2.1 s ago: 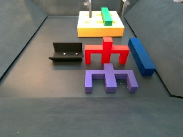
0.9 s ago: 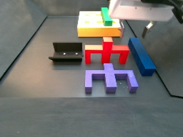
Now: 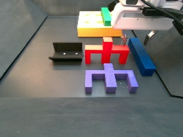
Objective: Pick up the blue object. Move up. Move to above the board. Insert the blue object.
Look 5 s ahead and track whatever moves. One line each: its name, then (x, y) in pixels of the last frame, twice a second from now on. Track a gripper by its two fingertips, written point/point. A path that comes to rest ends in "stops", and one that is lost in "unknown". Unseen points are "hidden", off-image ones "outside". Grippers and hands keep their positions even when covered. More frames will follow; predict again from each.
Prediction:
long blue block: (142, 57) (142, 57) (142, 57) (142, 57) (141, 57) (139, 56) (137, 56) (138, 56) hidden hidden hidden
gripper: (124, 44)/(144, 44) (124, 47)/(144, 47) (125, 51)/(145, 51) (126, 52)/(146, 51) (126, 53)/(145, 53) (131, 53)/(140, 53) (129, 52)/(138, 52) (130, 53)/(139, 52) (129, 50)/(138, 50) (134, 36)/(144, 36) outside

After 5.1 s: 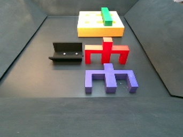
long blue block: hidden hidden hidden hidden hidden (94, 2) (94, 9) (93, 14) (92, 16) stops
gripper: outside outside outside outside outside outside (89, 7)/(96, 7) (89, 12)/(95, 12) (87, 14)/(93, 14) (87, 14)/(94, 14) (89, 14)/(96, 14)

